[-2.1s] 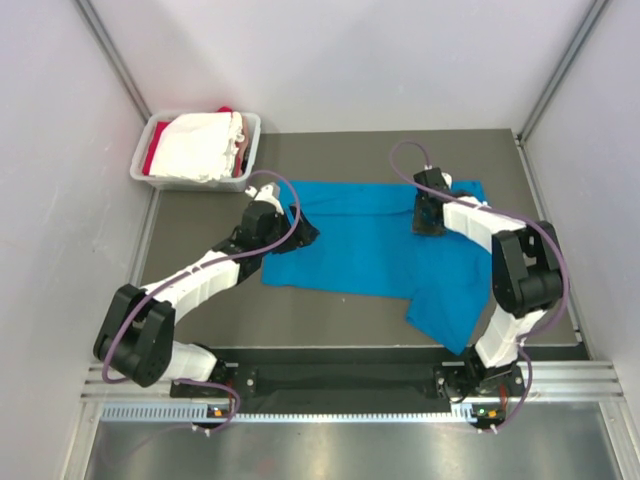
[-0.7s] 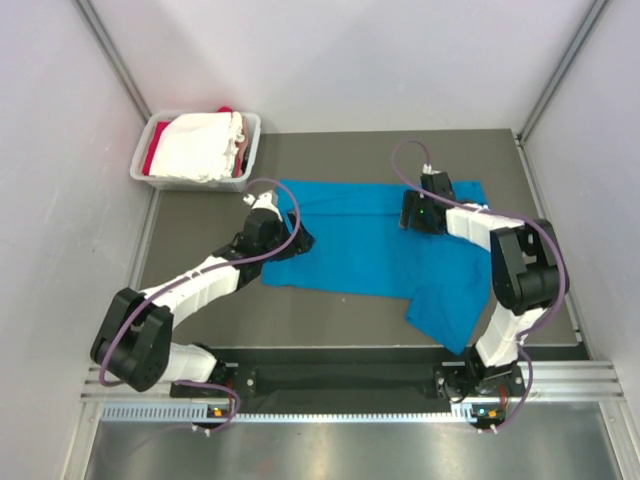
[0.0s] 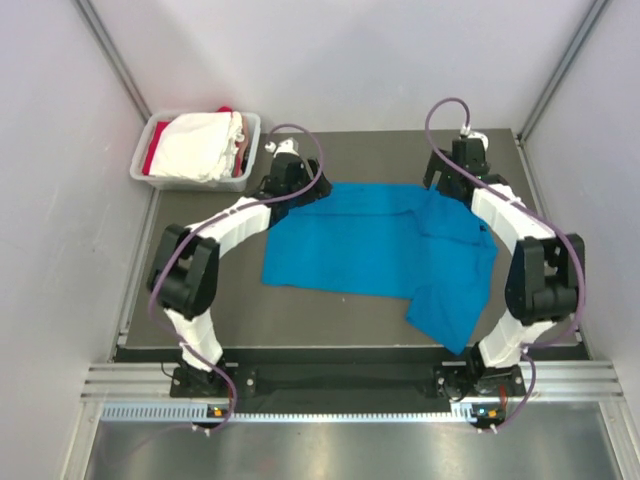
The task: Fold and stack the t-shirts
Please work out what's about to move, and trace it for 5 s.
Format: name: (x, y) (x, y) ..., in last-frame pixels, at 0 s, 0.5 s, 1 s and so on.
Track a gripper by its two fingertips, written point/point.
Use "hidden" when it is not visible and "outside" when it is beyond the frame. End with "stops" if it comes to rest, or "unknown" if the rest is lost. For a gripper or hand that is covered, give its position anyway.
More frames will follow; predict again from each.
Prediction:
blue t-shirt: (391, 251) (391, 251) (391, 251) (391, 251) (394, 248) (398, 244) (399, 237) (399, 235) (399, 235) (399, 232) (397, 225)
robot's left gripper: (307, 194)/(330, 186) (304, 188)/(325, 180) (304, 189)/(324, 181) (308, 194)/(328, 186) (306, 193)/(325, 182) (305, 187)/(322, 174) (304, 177)/(321, 164) (296, 178)/(316, 168) (294, 186)/(313, 175) (299, 177)/(316, 164) (300, 165)/(317, 152)
robot's right gripper: (427, 182)/(458, 192) (427, 205)/(456, 215) (430, 216)/(460, 226) (430, 192)/(459, 203) (434, 198)/(461, 210) (437, 182)/(464, 194) (436, 176)/(463, 187) (436, 167)/(463, 178) (435, 166)/(461, 176) (435, 163)/(461, 174) (437, 157)/(462, 169)

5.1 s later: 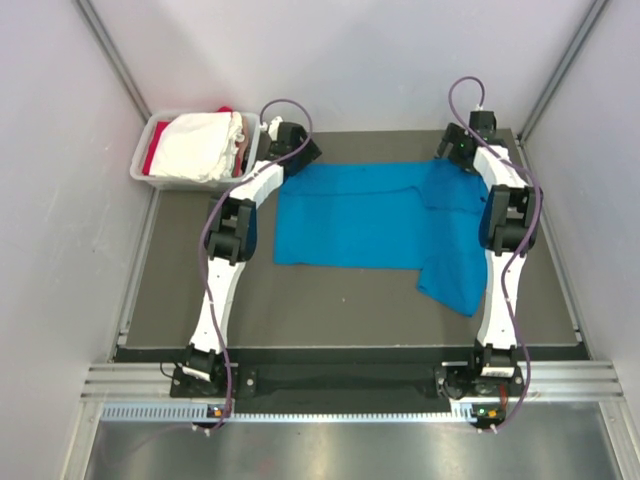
robot's left gripper: (300, 164)/(317, 151) (298, 156)/(314, 142) (283, 154)/(303, 144) (266, 254)/(280, 243) (269, 256)/(280, 244) (276, 254)/(283, 248) (280, 247)/(280, 247) stops
robot's right gripper: (437, 156)/(462, 168) (435, 142)/(458, 154) (450, 116)/(480, 124) (448, 248)/(475, 265) (461, 243)/(487, 263) (475, 243)/(501, 266) (471, 259)/(497, 282) (469, 274)/(488, 292) (466, 278)/(475, 289) (468, 287)/(481, 303) (469, 291)/(477, 300)

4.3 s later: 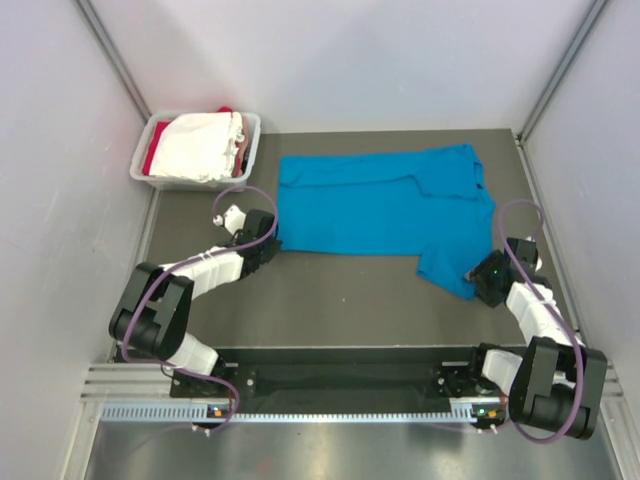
blue t-shirt: (395, 212) (395, 212) (395, 212) (395, 211) (394, 209) (390, 203) (386, 195) (386, 192) (385, 194) (385, 201) (385, 208)
robot's left gripper: (275, 246)/(275, 246) (275, 246)/(275, 246) (275, 246)/(275, 246) (275, 246)/(275, 246) (273, 241)/(273, 241) (274, 227)/(274, 227) (269, 221)/(269, 221) (269, 217)/(269, 217) (277, 232)/(277, 232) (272, 261)/(272, 261) (270, 261)/(270, 261)
robot's right gripper: (466, 280)/(477, 294) (469, 293)/(479, 305) (469, 291)/(475, 298) (471, 299)/(471, 299) (478, 272)/(478, 272) (485, 230)/(485, 230) (483, 190)/(483, 190) (476, 172)/(476, 172) (480, 201)/(480, 201) (480, 251)/(480, 251) (495, 262)/(495, 262)

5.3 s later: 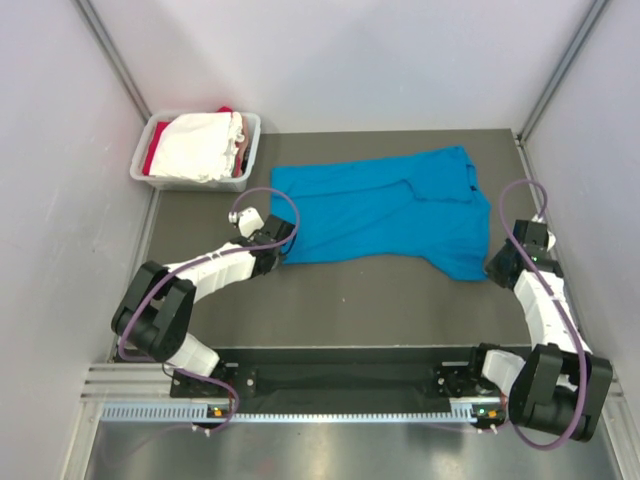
blue t-shirt: (385, 212) (383, 210) (383, 210) (383, 210) (383, 210) (382, 210) (381, 210) (381, 210) (381, 206) (381, 200) (381, 198)
robot's left gripper: (269, 261)/(269, 261) (271, 261)/(271, 261) (260, 273)/(273, 263) (264, 272)/(272, 263) (272, 263)/(272, 263) (266, 265)/(266, 265) (263, 266)/(263, 266) (261, 263)/(261, 263) (262, 255)/(262, 255) (263, 247)/(263, 247) (262, 233)/(262, 233)
robot's right gripper: (491, 275)/(491, 275) (489, 244)/(489, 244) (487, 244)/(487, 244) (486, 244)/(486, 244) (486, 244)/(486, 244) (487, 241)/(487, 241) (498, 237)/(498, 237) (499, 242)/(499, 242) (506, 210)/(506, 210) (502, 197)/(502, 197) (489, 187)/(489, 187)

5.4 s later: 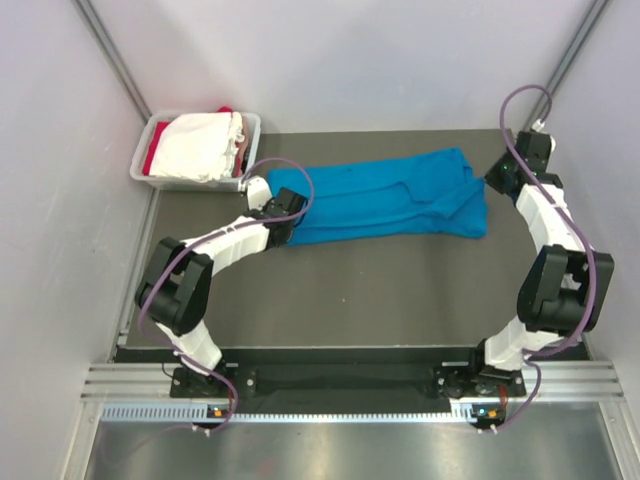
robot's left gripper: (262, 229)/(262, 229) (261, 220)/(261, 220) (259, 217)/(259, 217) (259, 217)/(259, 217) (259, 218)/(259, 218) (260, 214)/(260, 214) (260, 210)/(260, 210) (261, 209)/(261, 209) (247, 200)/(274, 189) (266, 240)/(293, 230) (267, 239)/(294, 228)
robot's right gripper: (486, 177)/(486, 177) (478, 171)/(478, 171) (473, 164)/(473, 164) (464, 153)/(464, 153) (457, 145)/(457, 145) (450, 145)/(450, 145) (448, 144)/(448, 144) (445, 152)/(445, 152) (434, 125)/(461, 136) (415, 173)/(437, 187) (415, 178)/(430, 187)

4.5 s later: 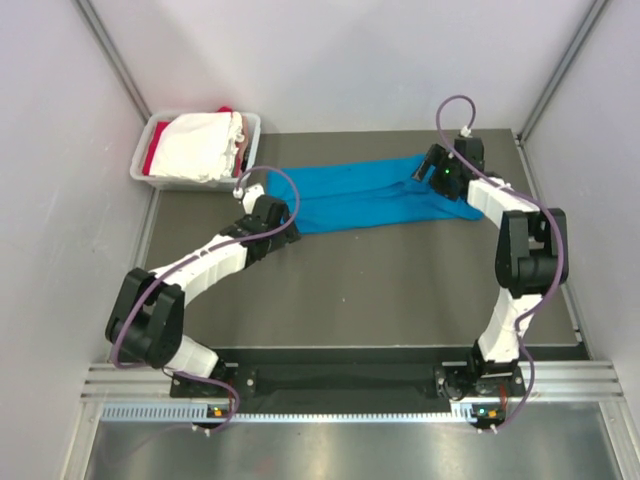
robot's right gripper: (412, 176)/(434, 189) (416, 177)/(429, 185) (419, 171)/(420, 171) (397, 150)/(405, 153) (409, 166)/(438, 177) (402, 179)/(428, 191) (394, 166)/(418, 180) (386, 147)/(400, 155) (401, 148)/(429, 157) (410, 170)/(436, 182) (404, 161)/(429, 173)

